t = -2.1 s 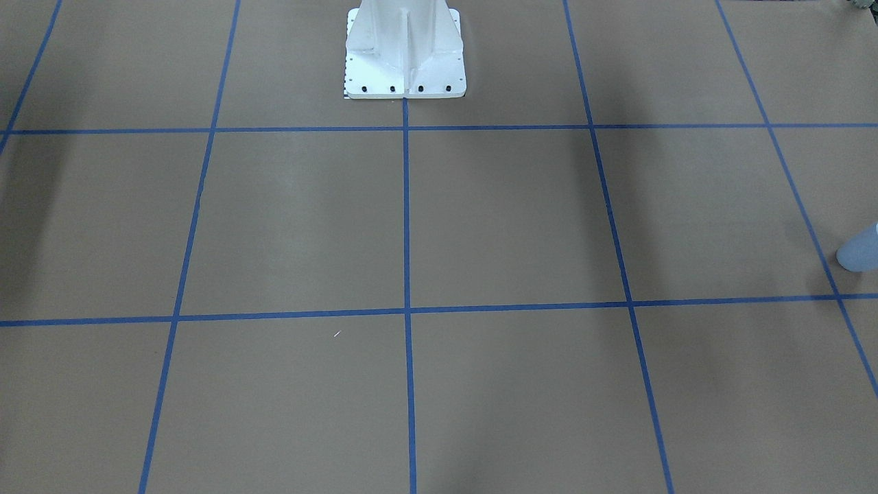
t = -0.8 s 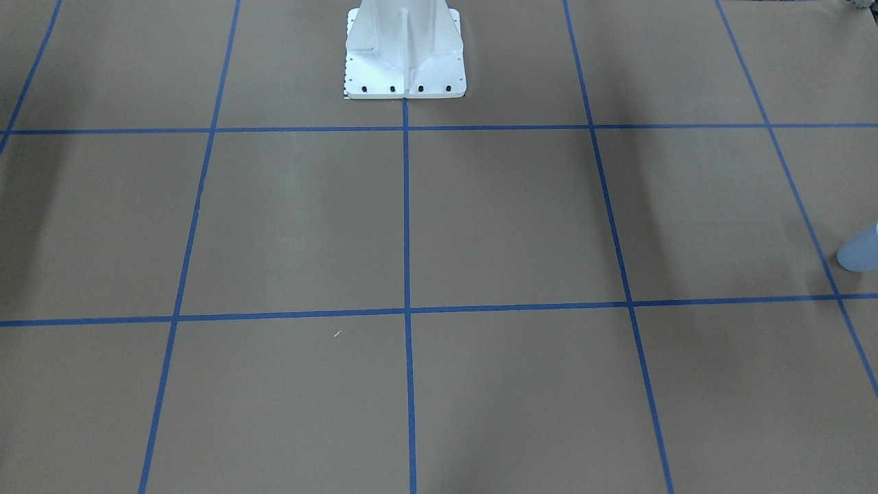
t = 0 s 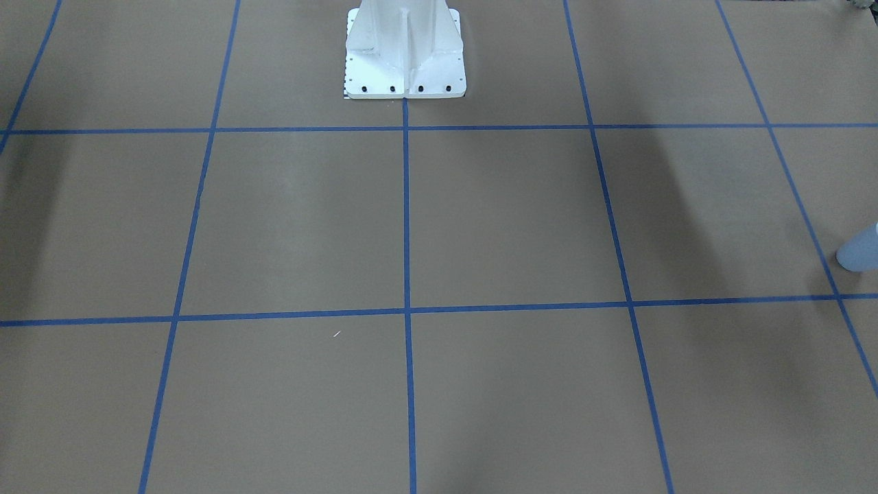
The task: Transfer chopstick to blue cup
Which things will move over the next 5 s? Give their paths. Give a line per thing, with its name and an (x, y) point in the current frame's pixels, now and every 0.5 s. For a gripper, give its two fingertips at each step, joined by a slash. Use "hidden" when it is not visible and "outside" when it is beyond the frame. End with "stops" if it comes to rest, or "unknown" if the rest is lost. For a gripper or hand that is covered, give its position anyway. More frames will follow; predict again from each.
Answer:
blue cup: (864, 248) (864, 248) (864, 248) (864, 248) (864, 248) (867, 247) (869, 246) (846, 250) (773, 264) (700, 277) (590, 269)
robot's left gripper: outside outside outside outside outside/(876, 236) outside/(869, 238) outside outside outside (773, 277)/(771, 278) (583, 254)/(581, 255)

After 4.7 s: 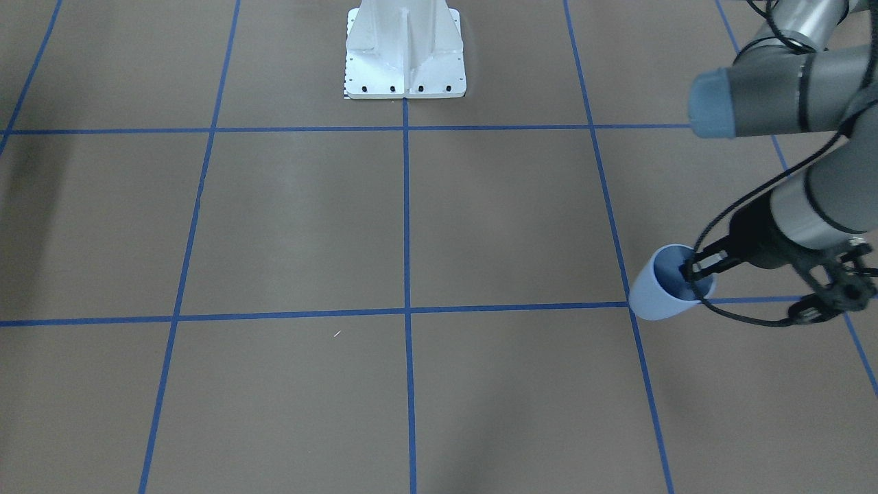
blue cup: (669, 283) (532, 260) (434, 246) (412, 252) (405, 255) stops
robot's left gripper: (690, 274)/(687, 275) (519, 238)/(516, 239) (447, 239)/(445, 240) (427, 243)/(425, 244) (423, 248)/(416, 250) (450, 234)/(406, 247) (524, 199)/(466, 215) (567, 188)/(511, 203) (609, 194)/(551, 208) (679, 202)/(616, 214) (750, 208)/(684, 218)

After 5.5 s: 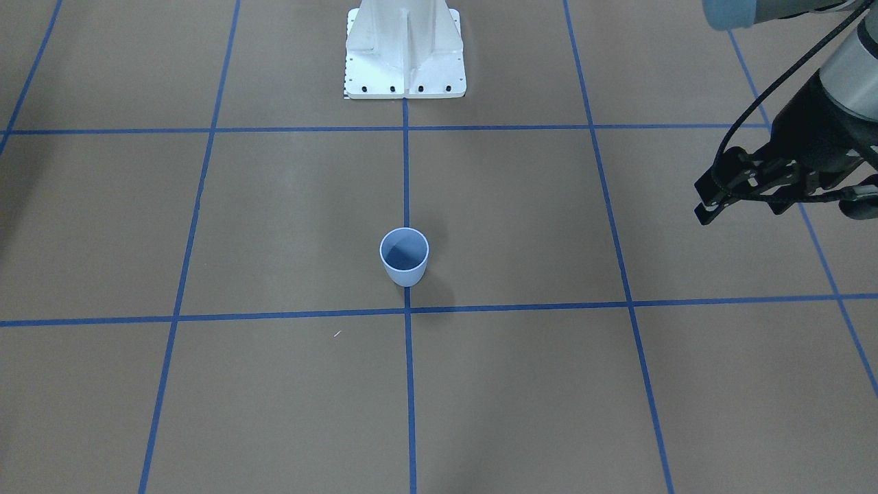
pink chopstick: hidden hidden hidden hidden hidden hidden hidden hidden (133, 158) (266, 166) (362, 174)
robot's left gripper: (770, 210)/(703, 218) (769, 210)/(702, 218) (765, 208)/(699, 215) (762, 206)/(696, 213) (761, 206)/(695, 213) (761, 206)/(695, 213) (756, 204)/(691, 211) (774, 206)/(710, 214) outside/(877, 235) outside outside
robot's right gripper: outside outside outside outside outside outside outside outside (52, 90)/(50, 87) (301, 96)/(296, 95) (386, 106)/(380, 105)

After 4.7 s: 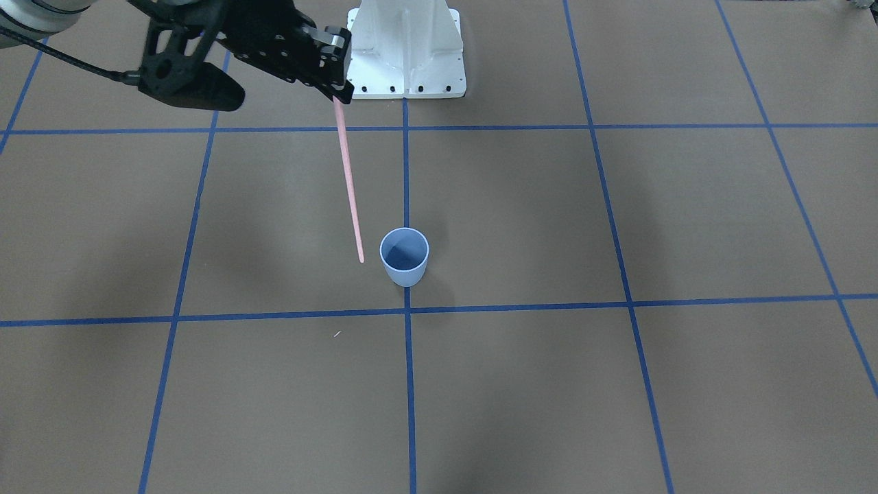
pink chopstick: (348, 172) (372, 175) (395, 179) (401, 193) (402, 209) (402, 221) stops
robot's right gripper: (349, 98)/(343, 98) (404, 113)/(398, 112) (406, 123)/(401, 122) (401, 139)/(396, 138) (401, 171)/(396, 170) (411, 172)/(386, 168) (278, 209)/(223, 206) (31, 252)/outside outside outside outside

